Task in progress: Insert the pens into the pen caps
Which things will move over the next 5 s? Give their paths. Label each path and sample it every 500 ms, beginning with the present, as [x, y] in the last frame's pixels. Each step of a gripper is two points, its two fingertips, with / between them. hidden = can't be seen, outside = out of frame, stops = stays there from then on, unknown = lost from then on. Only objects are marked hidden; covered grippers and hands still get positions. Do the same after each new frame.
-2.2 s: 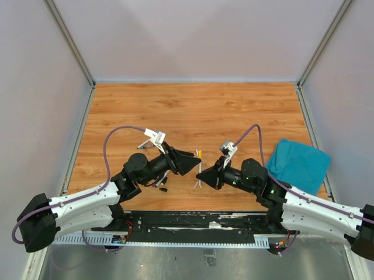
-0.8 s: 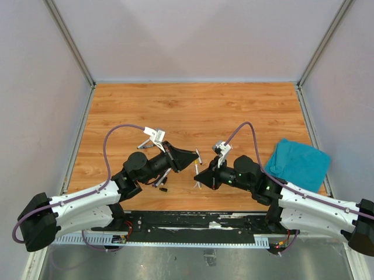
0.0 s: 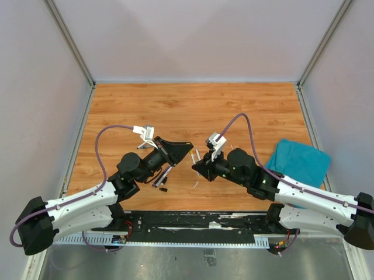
white pen with yellow end: [195, 164] [196, 160] [197, 155] [199, 157] [216, 168] [223, 161] [228, 156] stops
yellow pen cap: [191, 149] [191, 146] [191, 143] [193, 146] [214, 153] [222, 147] [226, 143] hidden hidden hidden hidden
robot's left gripper: [192, 146]/[193, 146] [193, 146]/[194, 146] [194, 142]/[194, 143] [196, 145]/[197, 145] [203, 157]/[213, 164] [183, 153]/[200, 155] [172, 156]/[192, 157] [170, 162]/[189, 161] [172, 164]/[191, 162] [171, 164]/[190, 162] [169, 163]/[188, 160]
robot's right gripper: [193, 163]/[194, 162] [194, 161]/[195, 160] [196, 155]/[197, 154] [199, 160]/[200, 159] [214, 170]/[215, 169] [226, 168]/[227, 167] [227, 157]/[229, 157] [228, 157]/[230, 157] [229, 159]/[231, 159] [228, 160]/[231, 160] [227, 158]/[234, 158]

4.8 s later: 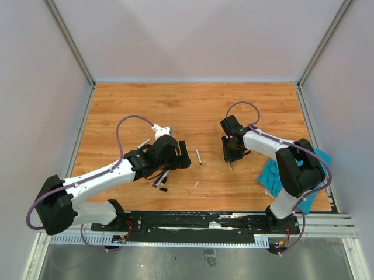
robot's left gripper: [171, 163]/[190, 161] [167, 160]/[186, 158] [161, 161]/[181, 161] [155, 164]/[176, 164] [151, 158]/[171, 158] [154, 165]/[168, 166] [154, 166]/[163, 166] [157, 170]/[164, 170] [161, 170]/[168, 171] [166, 172]/[171, 173] [167, 171]/[171, 172]
robot's right gripper: [227, 160]/[232, 160] [225, 151]/[235, 150] [226, 155]/[241, 151] [230, 164]/[246, 160] [229, 168]/[243, 164] [228, 171]/[243, 167] [227, 175]/[242, 171] stops

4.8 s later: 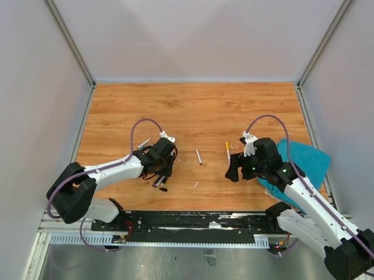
white pen with dark blue end: [165, 176] [165, 176] [165, 176] [165, 176] [165, 176] [165, 175] [170, 167] [178, 159] [183, 160] stops
robot's left gripper: [167, 171]/[171, 172] [167, 171]/[171, 172] [166, 171]/[170, 172] [167, 172]/[170, 173] [167, 170]/[171, 171] [168, 168]/[170, 169] [172, 161]/[173, 161] [181, 150]/[182, 151] [185, 152]/[186, 153] stops
robot's right gripper: [226, 175]/[241, 171] [226, 175]/[241, 171] [226, 175]/[241, 171] [226, 175]/[240, 171] [226, 176]/[240, 171] [226, 176]/[240, 171] [225, 172]/[239, 168] [222, 164]/[236, 161] [198, 172]/[210, 167] [186, 169]/[195, 165] [181, 170]/[186, 168]

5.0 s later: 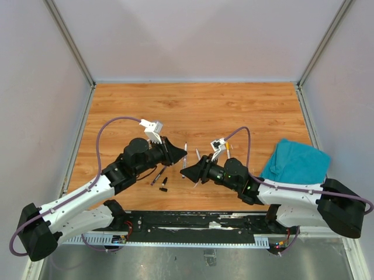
white pen with dark blue end: [185, 160] [184, 162] [184, 161] [187, 163] [202, 161] [207, 166] [208, 168] [207, 169] stops
robot's left gripper: [185, 152]/[186, 152] [184, 153]/[185, 153] [184, 153]/[185, 153] [172, 153]/[184, 154] [146, 161]/[162, 156] [128, 161]/[143, 155] [130, 163]/[142, 158] [134, 162]/[143, 159] [138, 161]/[146, 159] [138, 163]/[147, 159] [132, 166]/[143, 162]
robot's right gripper: [181, 170]/[185, 169] [178, 167]/[182, 166] [179, 163]/[181, 163] [183, 165]/[184, 164] [200, 163]/[201, 162] [204, 168]/[206, 167] [205, 170]/[207, 170] [204, 170]/[206, 170] stops

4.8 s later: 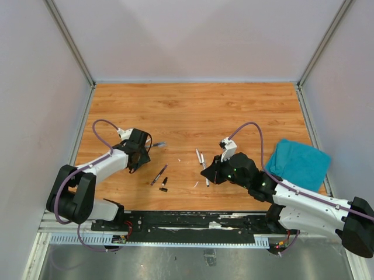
white pen with dark blue end: [205, 169] [204, 169] [203, 170] [203, 170] [203, 169] [204, 168] [206, 168] [213, 166] [223, 166] [222, 172] [208, 175]
dark blue pen cap: hidden hidden hidden hidden hidden [146, 163] [147, 163] hidden [166, 152] [180, 150] [189, 148]
robot's left gripper: [136, 165]/[145, 161] [132, 168]/[143, 163] [135, 169]/[143, 166] [139, 168]/[145, 166] [140, 165]/[149, 162] [144, 162]/[147, 161] [145, 161]/[147, 160] [154, 158]/[156, 157] [162, 147]/[164, 147] [180, 146]/[181, 146] [190, 143]/[191, 143]
robot's right gripper: [202, 171]/[204, 171] [202, 172]/[203, 171] [200, 172]/[202, 171] [200, 172]/[201, 171] [201, 170]/[202, 169] [202, 170]/[203, 170] [203, 170]/[205, 169] [210, 167]/[212, 167] [221, 167]/[222, 167] [219, 173]/[220, 172] [203, 179]/[204, 178]

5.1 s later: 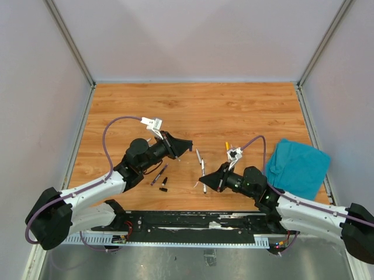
white pen with dark blue end: [204, 176] [195, 169] [194, 168] [193, 167] [193, 167] [193, 167] [193, 167] [194, 167] [194, 165] [194, 166] [192, 171]
dark blue pen cap: [191, 147] [192, 146] [192, 146] [192, 146] [191, 148] [191, 148] [191, 148] [192, 151] [193, 150] [192, 151] [188, 157]
robot's right gripper: [200, 178]/[201, 177] [191, 171]/[192, 171] [190, 171]/[191, 170] [190, 171]/[190, 170] [190, 171]/[191, 171] [190, 171]/[191, 171] [190, 170]/[190, 170] [190, 169]/[191, 169] [191, 166]/[192, 166] [190, 169]/[191, 168] [188, 174]/[188, 173]

